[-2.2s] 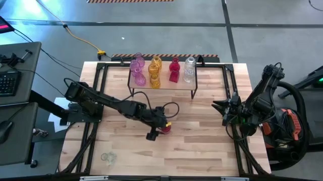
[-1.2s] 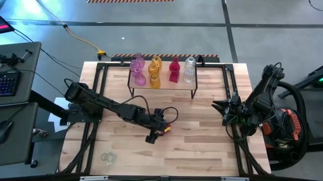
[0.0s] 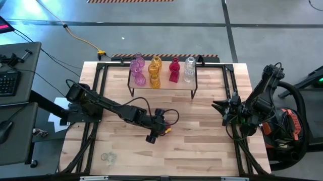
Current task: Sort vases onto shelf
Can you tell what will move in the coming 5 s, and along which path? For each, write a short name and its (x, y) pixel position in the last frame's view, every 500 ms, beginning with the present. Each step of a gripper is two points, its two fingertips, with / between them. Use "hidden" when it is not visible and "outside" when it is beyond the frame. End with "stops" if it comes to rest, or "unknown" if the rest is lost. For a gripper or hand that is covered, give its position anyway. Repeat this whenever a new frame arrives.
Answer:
red glass vase: (165, 129) (165, 129) (165, 129) (165, 129) (166, 126) (167, 123) (169, 113) (172, 95) (173, 84) (173, 82) (173, 80)
robot's left gripper: (167, 124)/(164, 132) (166, 125)/(165, 128) (166, 125)/(166, 125) (166, 125)/(166, 125) (167, 124)/(167, 124) (168, 121)/(168, 121) (171, 110)/(171, 111) (172, 89)/(172, 89) (172, 79)/(172, 79) (173, 76)/(173, 77) (174, 76)/(174, 76)

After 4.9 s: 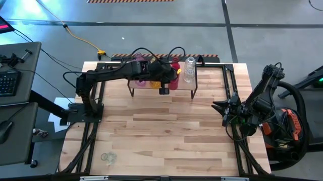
robot's left gripper: (174, 76)/(174, 77) (173, 74)/(173, 75) (174, 74)/(174, 76) (174, 73)/(174, 76) (167, 72)/(168, 75) (166, 71)/(167, 74) (168, 73)/(169, 76) (171, 73)/(171, 76) (169, 74)/(169, 77) (159, 75)/(159, 78) (142, 87)/(142, 90)

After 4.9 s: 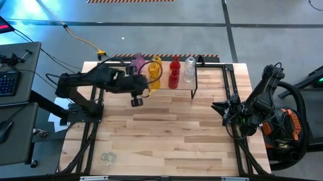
robot's left gripper: (145, 83)/(146, 86) (132, 107)/(132, 109) (120, 132)/(120, 135) (110, 152)/(110, 155) (105, 160)/(105, 163) (104, 160)/(104, 163) (103, 159)/(103, 162) (103, 159)/(103, 162) (104, 157)/(104, 159) (107, 156)/(107, 158) (112, 152)/(112, 153)
robot's right gripper: (211, 106)/(212, 104) (210, 109)/(211, 107) (207, 113)/(208, 111) (207, 113)/(208, 111) (207, 113)/(208, 111) (207, 113)/(208, 111) stops

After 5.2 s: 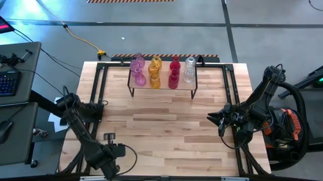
clear glass vase: hidden hidden (147, 133) (159, 125) (166, 123) (170, 122) (172, 120) (173, 120) (174, 120) (174, 120) (176, 116)
robot's left gripper: (115, 150)/(115, 151) (126, 143)/(126, 144) (141, 130)/(141, 130) (153, 119)/(153, 120) (161, 118)/(160, 119) (164, 120)/(164, 120) (168, 117)/(167, 118) (167, 118)/(167, 119) (168, 117)/(167, 119) (168, 114)/(166, 118) (161, 117)/(159, 121)
robot's right gripper: (207, 117)/(208, 115) (206, 120)/(208, 114) (195, 124)/(198, 116) (181, 127)/(183, 119) (171, 123)/(172, 115) (167, 121)/(167, 113) (167, 122)/(167, 115) (167, 120)/(167, 117) (167, 119)/(167, 117) (167, 119)/(167, 116) (169, 117)/(169, 114)

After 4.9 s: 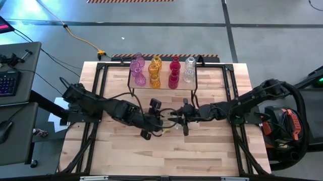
clear glass vase: (175, 119) (180, 101) (188, 93) (191, 91) (190, 89) (190, 87) (190, 85) (190, 83) stops
robot's left gripper: (165, 116)/(163, 121) (146, 112)/(145, 117) (134, 102)/(134, 107) (130, 99)/(130, 104) stops
robot's right gripper: (168, 118)/(168, 116) (176, 101)/(177, 98) (182, 89)/(183, 87) (190, 88)/(191, 86) (187, 86)/(188, 84) (190, 86)/(192, 84) (189, 83)/(190, 81) (189, 80)/(191, 78) (190, 78)/(191, 76) stops

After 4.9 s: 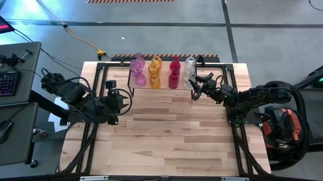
robot's left gripper: (129, 98)/(129, 103) (129, 98)/(129, 103) (129, 98)/(129, 103) (129, 98)/(129, 103) (124, 95)/(124, 100) (117, 94)/(118, 99) (124, 100)/(124, 105) (127, 83)/(129, 87) (125, 66)/(128, 70) (131, 64)/(135, 67) (137, 69)/(141, 71)
robot's right gripper: (189, 79)/(192, 75) (190, 78)/(193, 74) (190, 79)/(193, 74) (194, 78)/(197, 74) (202, 83)/(202, 78) (206, 94)/(206, 89) (202, 98)/(203, 93) stops

